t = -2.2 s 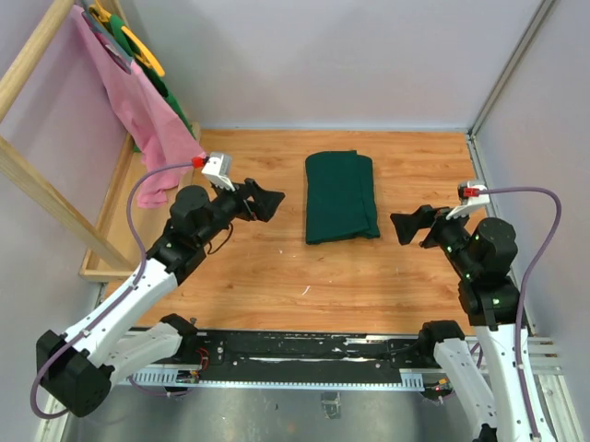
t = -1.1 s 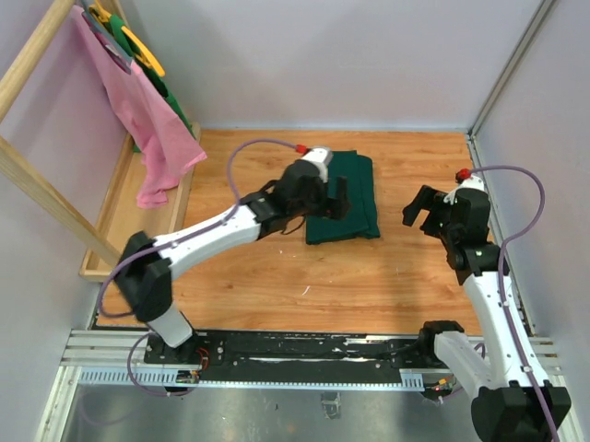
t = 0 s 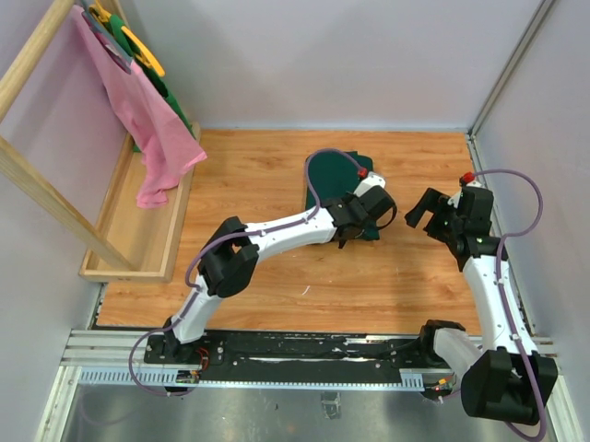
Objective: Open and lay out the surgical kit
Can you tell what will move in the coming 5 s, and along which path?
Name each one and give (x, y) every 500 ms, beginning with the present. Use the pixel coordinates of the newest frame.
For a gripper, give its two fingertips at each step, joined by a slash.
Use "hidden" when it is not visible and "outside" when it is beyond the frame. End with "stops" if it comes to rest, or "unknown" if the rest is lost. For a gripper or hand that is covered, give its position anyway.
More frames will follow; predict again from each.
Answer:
dark green surgical drape: (341, 197) (337, 199) (319, 201) (311, 204) (312, 204) (320, 204) (334, 205) stops
left gripper: (367, 230)/(363, 234) (308, 220)/(305, 224) (276, 223)/(269, 232) (263, 232)/(256, 240) (261, 239)/(256, 242) (266, 223)/(259, 228) (279, 181)/(267, 189) (300, 155)/(284, 163) (305, 173)/(287, 179) (309, 177)/(292, 183) (314, 175)/(300, 182)
right gripper: (406, 217)/(412, 227) (395, 218)/(407, 227) (338, 218)/(353, 238) (306, 222)/(320, 242) (343, 223)/(349, 230) (389, 203)/(395, 211) (414, 187)/(428, 197) (392, 158)/(414, 168) (365, 161)/(390, 171) (363, 163)/(389, 174) (359, 169)/(380, 178)

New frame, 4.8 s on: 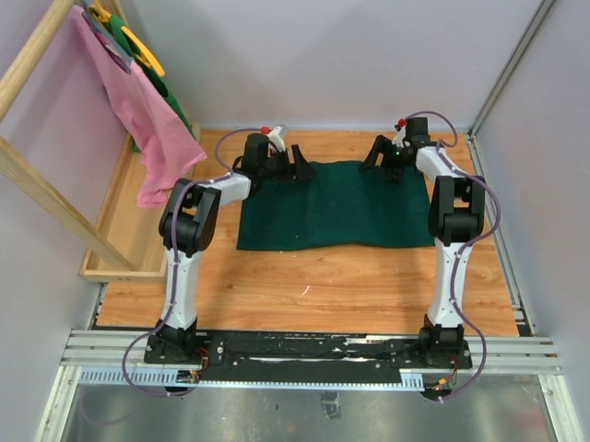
dark green surgical drape: (337, 205) (337, 205) (337, 204) (337, 206) (337, 208) (337, 209) (336, 211) (333, 213) (337, 226) (346, 233) (347, 234)
left gripper: (314, 173)/(299, 180) (314, 178)/(304, 183) (313, 174)/(308, 177) (317, 183)/(313, 186) (321, 195)/(317, 198) (319, 201)/(315, 204) (318, 218)/(313, 222) (316, 260)/(312, 264) (312, 291)/(307, 295) (305, 215)/(293, 234) (279, 185)/(264, 192)
right gripper: (361, 168)/(383, 179) (357, 171)/(372, 177) (362, 170)/(368, 173) (362, 170)/(372, 174) (355, 164)/(374, 169) (352, 163)/(370, 167) (368, 193)/(373, 197) (394, 250)/(398, 254) (390, 278)/(395, 283) (386, 230)/(405, 237) (382, 164)/(400, 167)

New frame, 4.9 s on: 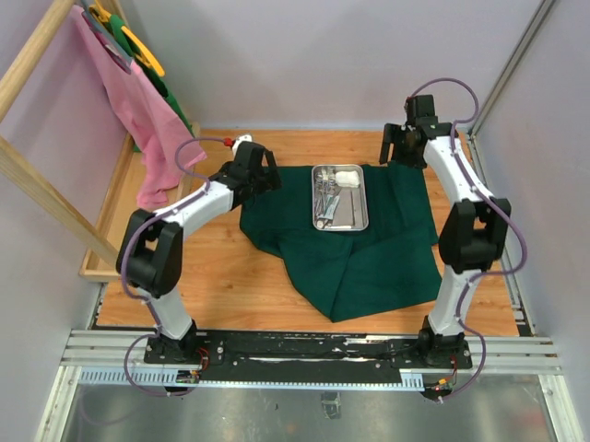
left gripper: (280, 185)/(265, 192) (266, 181)/(253, 186) (258, 179)/(254, 181) stops
right gripper: (381, 163)/(399, 166) (390, 168)/(406, 175) (404, 171)/(413, 177) (408, 173)/(419, 179) (408, 174)/(421, 181) (406, 180)/(421, 187) (409, 173)/(426, 183) (413, 170)/(428, 180) (408, 177)/(419, 184) (405, 178)/(412, 181) (411, 178)/(416, 180)

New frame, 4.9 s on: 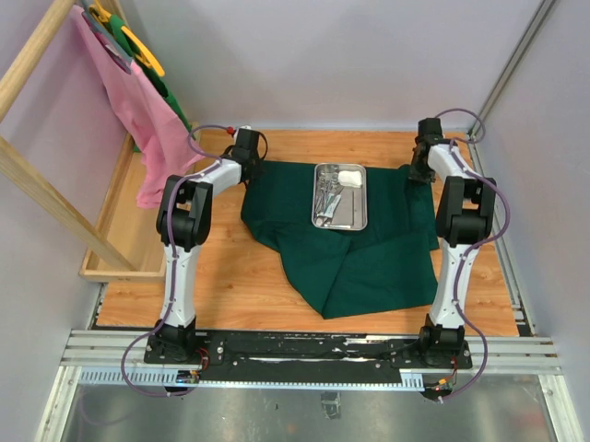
dark green surgical drape: (347, 232) (344, 221) (342, 210) (340, 203) (339, 202) (339, 202) (338, 203) (342, 210) (343, 216) stops
steel instrument tray: (339, 197) (337, 187) (334, 177) (331, 170) stops
left gripper: (257, 179)/(253, 181) (254, 170)/(249, 172) (251, 160)/(246, 163) (249, 153)/(239, 158) (248, 148)/(234, 157) (255, 171)/(239, 182) (263, 185)/(248, 193) (271, 187)/(258, 196) (277, 193)/(263, 202) (275, 199)/(260, 207) (269, 199)/(255, 208)
right gripper: (410, 179)/(416, 181) (413, 169)/(419, 172) (417, 159)/(422, 163) (417, 148)/(430, 158) (428, 149)/(445, 159) (422, 204)/(439, 217) (412, 246)/(418, 252) (421, 260)/(425, 265) (424, 261)/(434, 270) (373, 236)/(392, 243) (338, 219)/(355, 224)

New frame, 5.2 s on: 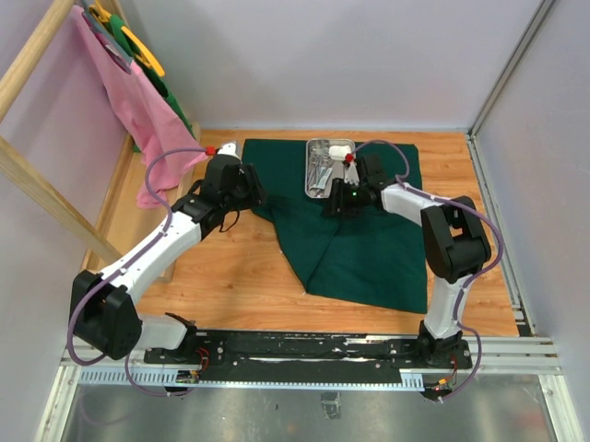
dark green surgical drape: (343, 216) (341, 218) (336, 223) (336, 224) (336, 224) (335, 225) (334, 228) stops
left gripper: (266, 198)/(252, 208) (258, 207)/(243, 216) (253, 213)/(238, 221) (251, 215)/(235, 224) (271, 262)/(256, 270) (266, 278)/(258, 284) (255, 280)/(249, 286) (270, 261)/(257, 268) (276, 263)/(259, 270) (285, 232)/(269, 240) (294, 198)/(279, 207)
right gripper: (325, 212)/(337, 216) (287, 247)/(294, 251) (255, 277)/(271, 271) (288, 287)/(308, 283) (346, 267)/(363, 266) (352, 271)/(369, 270) (355, 268)/(372, 267) (355, 259)/(373, 258) (364, 270)/(383, 272) (373, 245)/(393, 246) (365, 195)/(385, 195)

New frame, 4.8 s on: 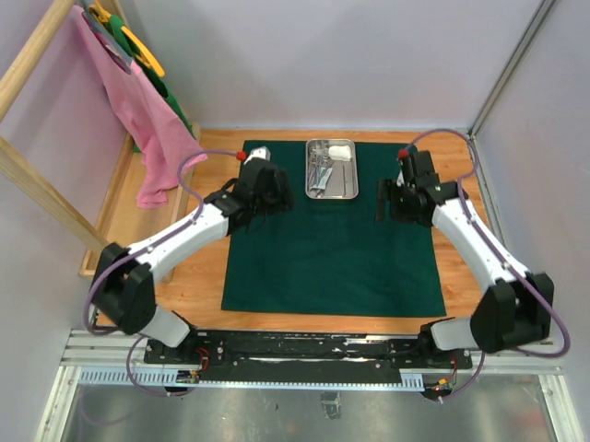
steel instrument tray: (331, 168) (331, 169) (332, 174) (338, 211) (323, 255) (323, 260) (324, 265) stops
left gripper: (293, 203)/(277, 214) (296, 193)/(280, 200) (292, 210)/(275, 217) (283, 219)/(266, 226) (285, 230)/(268, 236) (294, 241)/(280, 248) (303, 251)/(291, 259) (305, 258)/(294, 265) (298, 259)/(286, 265) (300, 252)/(288, 258) (305, 243)/(291, 250)
right gripper: (377, 220)/(397, 221) (351, 169)/(370, 168) (352, 201)/(357, 200) (362, 237)/(367, 235) (353, 276)/(359, 273) (342, 266)/(352, 263) (332, 257)/(344, 253) (324, 251)/(339, 246) (321, 249)/(337, 245) (323, 250)/(340, 246) (328, 252)/(345, 248)

